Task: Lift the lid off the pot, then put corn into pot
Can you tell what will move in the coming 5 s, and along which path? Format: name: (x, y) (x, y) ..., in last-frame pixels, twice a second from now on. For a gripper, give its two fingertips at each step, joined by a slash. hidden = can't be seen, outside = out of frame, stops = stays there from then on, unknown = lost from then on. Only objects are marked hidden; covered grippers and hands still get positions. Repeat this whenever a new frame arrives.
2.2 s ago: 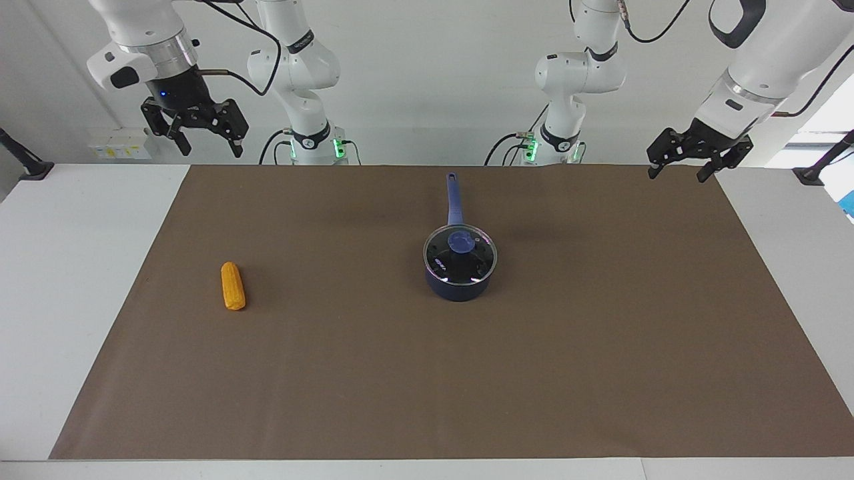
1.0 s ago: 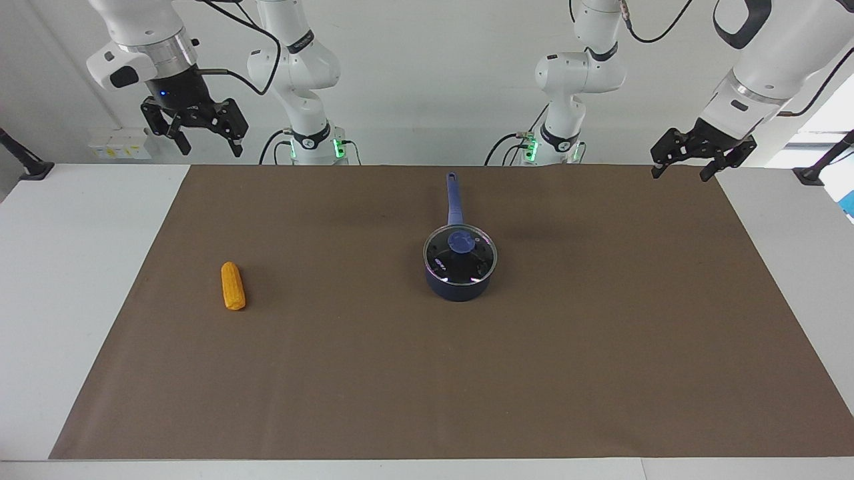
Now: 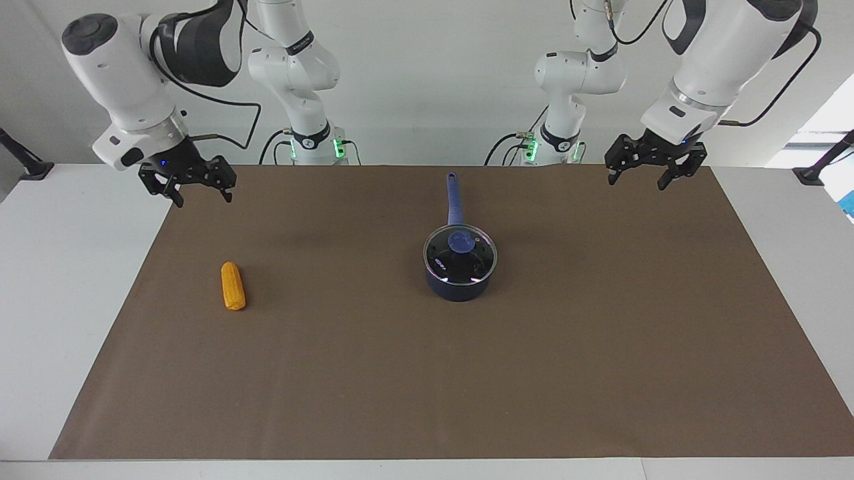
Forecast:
yellow corn cob: (233, 285) (233, 285) (233, 285) (233, 285) (233, 285) (233, 287) (227, 290) (214, 262) (210, 231) (282, 228) (354, 228)
glass lid with blue knob: (460, 252) (460, 252) (460, 252) (460, 252) (460, 252) (460, 252) (460, 252) (462, 253) (465, 252) (499, 254) (555, 259)
robot's left gripper: (616, 181)/(662, 185) (585, 193)/(630, 198) (580, 194)/(624, 199) (549, 201)/(593, 203) (483, 224)/(522, 222) (443, 242)/(481, 238) (444, 247)/(481, 243) (450, 251)/(477, 248) (453, 248)/(479, 246) (484, 244)/(511, 240) (545, 257)/(572, 252)
robot's right gripper: (183, 201)/(229, 197) (180, 251)/(222, 242) (206, 271)/(243, 258) (212, 287)/(249, 275) (219, 295)/(256, 282) (222, 301)/(251, 291) (225, 301)/(240, 295) (208, 278)/(225, 274) (205, 237)/(223, 233) (279, 234)/(296, 233) (349, 229)/(366, 229)

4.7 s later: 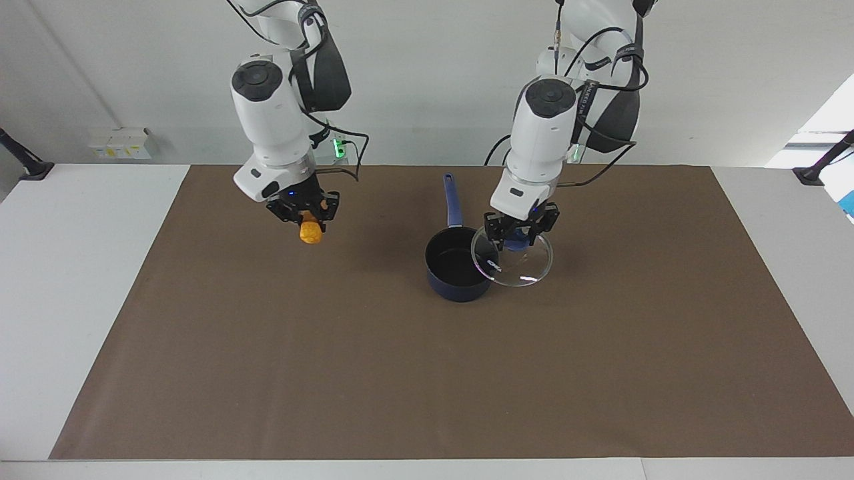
yellow corn cob: (310, 227) (376, 229) (403, 233) (463, 261) (464, 261) (461, 263) stops
glass lid with blue knob: (512, 255) (576, 261) (595, 264) (629, 247) (622, 245) stops
robot's left gripper: (504, 248)/(531, 244) (565, 258)/(592, 253) (611, 254)/(636, 251) (625, 244)/(648, 241) (616, 240)/(649, 236) (618, 250)/(655, 248) (624, 249)/(664, 248) (640, 219)/(683, 220) (651, 186)/(697, 188) stops
robot's right gripper: (308, 230)/(325, 229) (369, 233)/(385, 233) (427, 250)/(443, 250) (456, 268)/(471, 267) (455, 266)/(470, 266) (452, 268)/(469, 267) (440, 266)/(477, 265) (404, 258)/(446, 259) (333, 238)/(378, 242) (274, 211)/(322, 214) (245, 181)/(295, 182)

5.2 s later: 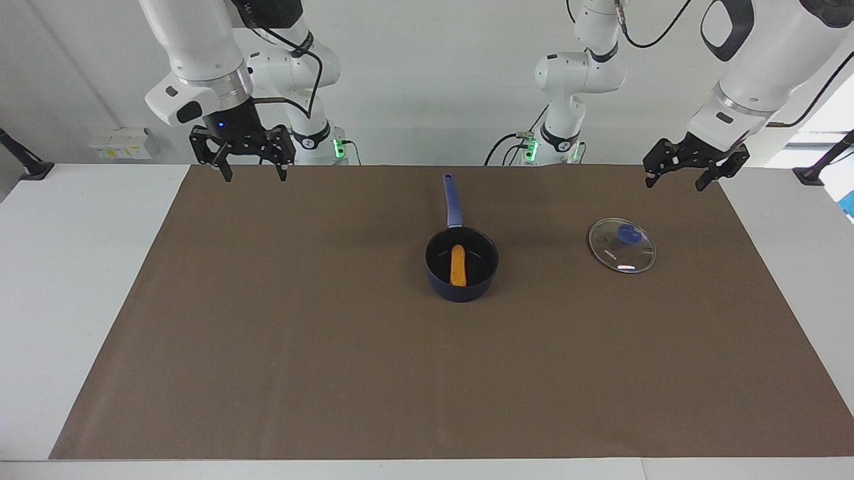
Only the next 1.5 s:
robot's right gripper: (231, 178)/(282, 178) (214, 172)/(264, 171) (199, 151)/(251, 150) (198, 153)/(249, 152)

